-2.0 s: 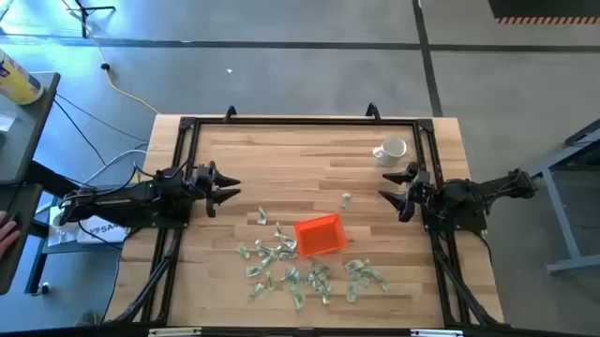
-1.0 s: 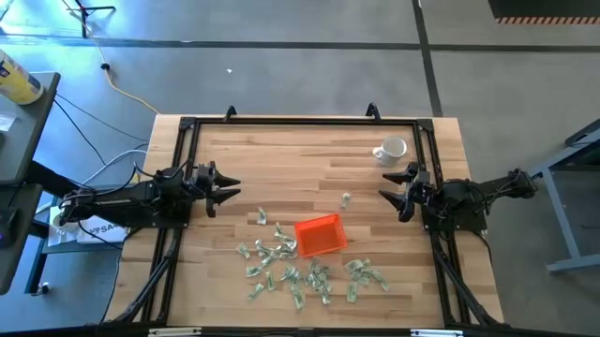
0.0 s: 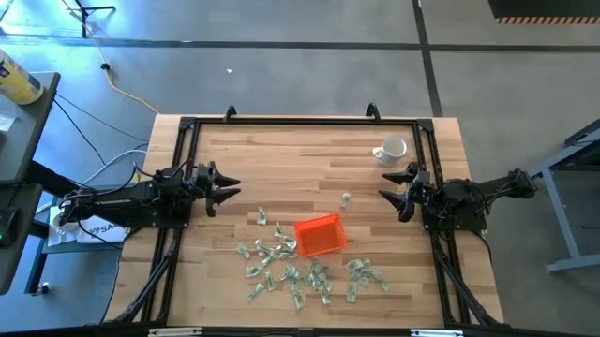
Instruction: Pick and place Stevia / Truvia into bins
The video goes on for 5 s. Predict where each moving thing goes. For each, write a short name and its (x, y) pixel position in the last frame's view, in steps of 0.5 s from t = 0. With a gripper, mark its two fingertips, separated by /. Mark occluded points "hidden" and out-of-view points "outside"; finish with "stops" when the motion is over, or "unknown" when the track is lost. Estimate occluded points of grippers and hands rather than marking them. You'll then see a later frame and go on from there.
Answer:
robot's left gripper: (240, 182)/(240, 190) (240, 185)/(239, 185) (238, 178)/(238, 175) (235, 168)/(234, 164) (235, 169)/(235, 166) (238, 176)/(238, 176) (239, 178)/(239, 179) (239, 178)/(239, 179) (241, 190)/(241, 192) (243, 200)/(244, 203) (243, 200)/(244, 203)
robot's right gripper: (378, 190)/(381, 176) (378, 190)/(381, 176) (378, 189)/(383, 172) (398, 158)/(400, 151) (361, 203)/(366, 194) (349, 203)/(345, 188) (348, 206)/(342, 195) (349, 198)/(349, 197) (324, 235)/(324, 233) (349, 249)/(352, 231) (376, 289)/(384, 274)

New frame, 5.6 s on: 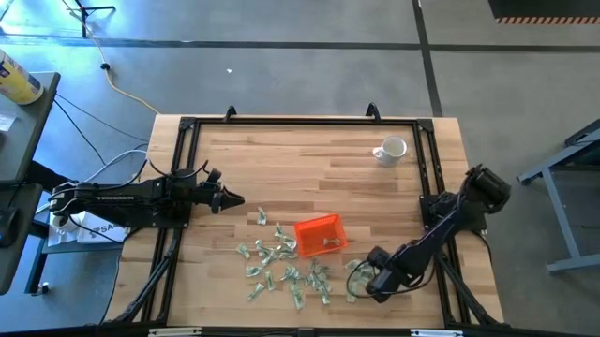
orange plastic bin: (321, 235) (321, 235) (321, 235) (321, 235) (321, 235) (321, 235) (321, 235) (321, 235) (321, 235) (315, 228) (309, 222)
green and white sweetener packet: (262, 216) (262, 216) hidden hidden hidden hidden hidden hidden (313, 247) (311, 241) (307, 235)
green and white sweetener packet: (354, 265) (340, 259) (335, 256) (335, 256) (335, 256) (335, 256) (335, 256) (335, 256) (335, 256) hidden hidden
green and white sweetener packet: (363, 271) (348, 267) (342, 266) stops
green and white sweetener packet: (363, 265) (349, 261) (344, 259) stops
robot's left gripper: (243, 200)/(244, 202) (243, 198)/(244, 200) (243, 202)/(244, 205) (242, 202)/(250, 206) (258, 212)/(270, 217) (255, 210)/(259, 212) (302, 208)/(302, 208) (311, 236)/(315, 244) (271, 220)/(275, 228) (244, 223)/(245, 225) (234, 220)/(235, 222)
robot's right gripper: (384, 282)/(390, 276) (357, 253)/(358, 253) (326, 233)/(330, 228) (341, 230)/(353, 215) (363, 225)/(374, 210) (370, 211)/(382, 196) (373, 209)/(385, 195) (374, 232)/(381, 214) (345, 267)/(350, 252) (326, 248)/(329, 246) (340, 266)/(345, 259)

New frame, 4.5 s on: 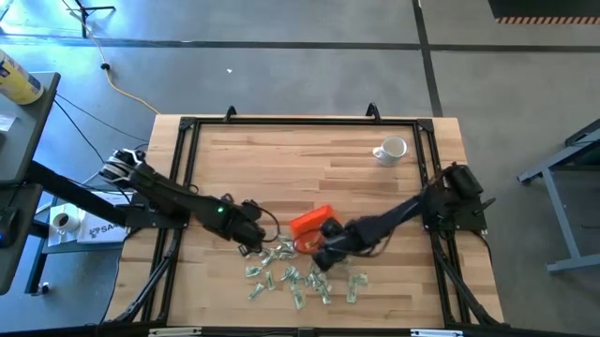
orange plastic bin: (315, 228) (309, 222) (305, 216) stops
green and white sweetener packet: (311, 241) (307, 235) (304, 230) stops
green and white sweetener packet: (244, 251) (244, 251) (244, 251) (244, 251) (244, 251) (244, 251) (244, 251) hidden hidden hidden (301, 214)
green and white sweetener packet: (358, 278) hidden hidden hidden (317, 220) (303, 212) stops
robot's left gripper: (244, 223)/(245, 225) (234, 220)/(235, 222) (238, 222)/(239, 223) (238, 223)/(238, 225) (241, 224)/(242, 226) (237, 227)/(243, 236) (244, 239)/(240, 253) (247, 245)/(242, 257) (252, 231)/(252, 232) (294, 212)/(294, 216) (280, 211)/(283, 225)
robot's right gripper: (326, 248)/(329, 246) (340, 266)/(345, 259) (361, 285)/(366, 267) (361, 274)/(362, 272) (321, 228)/(322, 226) (309, 221)/(315, 207) (347, 231)/(349, 212) (351, 235)/(354, 216) (367, 249)/(374, 230) (375, 247)/(384, 229) (358, 263)/(363, 245)

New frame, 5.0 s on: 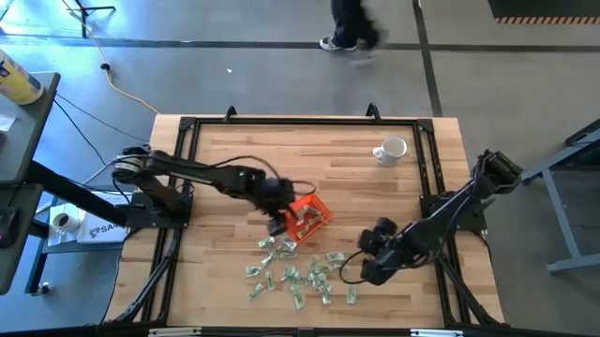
robot's left gripper: (282, 210)/(286, 224) (254, 228)/(257, 238) (244, 234)/(247, 243) stops
robot's right gripper: (360, 261)/(365, 243) (346, 268)/(348, 250) (336, 268)/(339, 251) (335, 259)/(336, 253) (328, 262)/(328, 257) (338, 263)/(339, 251) (337, 262)/(336, 251) (335, 262)/(334, 253) (334, 261)/(334, 251) (333, 259)/(333, 251) (333, 250)/(333, 247)

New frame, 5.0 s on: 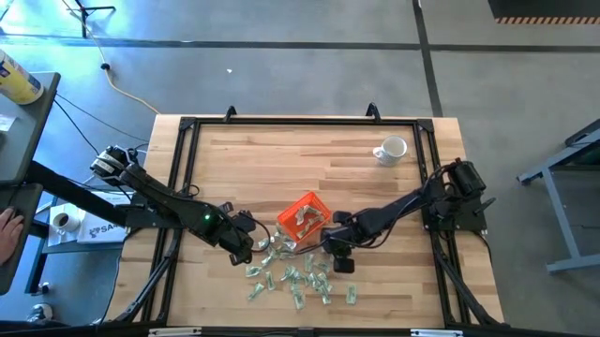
green and white sweetener packet: (324, 256) (314, 240) (305, 224) stops
green and white sweetener packet: hidden hidden (335, 246) (332, 246) (332, 246) (331, 246) (323, 240) (305, 219) stops
robot's left gripper: (243, 231)/(246, 239) (243, 231)/(246, 239) (244, 231)/(247, 239) (243, 231)/(247, 239) (243, 231)/(246, 239) (243, 231)/(246, 239) (244, 231)/(247, 239) (244, 231)/(247, 239) (256, 235)/(260, 242) (260, 244)/(264, 252) (260, 243)/(264, 251)
robot's right gripper: (333, 250)/(333, 247) (324, 252)/(324, 252) (314, 218)/(314, 217) (336, 238)/(333, 223) (340, 247)/(338, 235) (338, 243)/(338, 239) (327, 233)/(327, 232) (311, 224)/(312, 214) (342, 235)/(345, 218) (347, 261)/(348, 244) (338, 267)/(339, 250)

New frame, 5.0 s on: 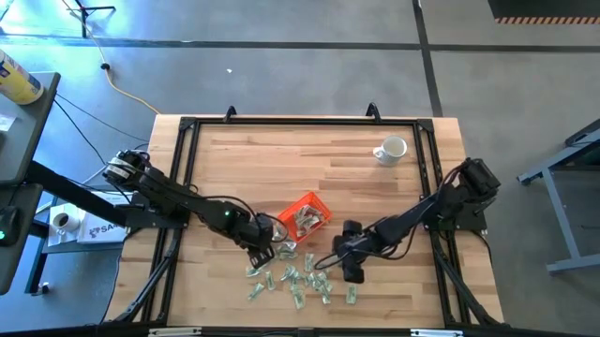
green and white sweetener packet: (338, 258) (338, 258) hidden hidden (305, 216) stops
robot's left gripper: (260, 243)/(264, 251) (261, 241)/(265, 249) (256, 238)/(260, 246) (254, 231)/(259, 238) (259, 238)/(265, 244) (262, 237)/(269, 240) (264, 240)/(271, 244) (265, 245)/(271, 249) (268, 247)/(268, 248) (260, 249)/(265, 253) (261, 246)/(269, 252)
robot's right gripper: (338, 267)/(339, 250) (342, 259)/(342, 253) (332, 244)/(332, 244) (312, 214)/(313, 208) (333, 228)/(339, 211) (343, 237)/(353, 224) stops

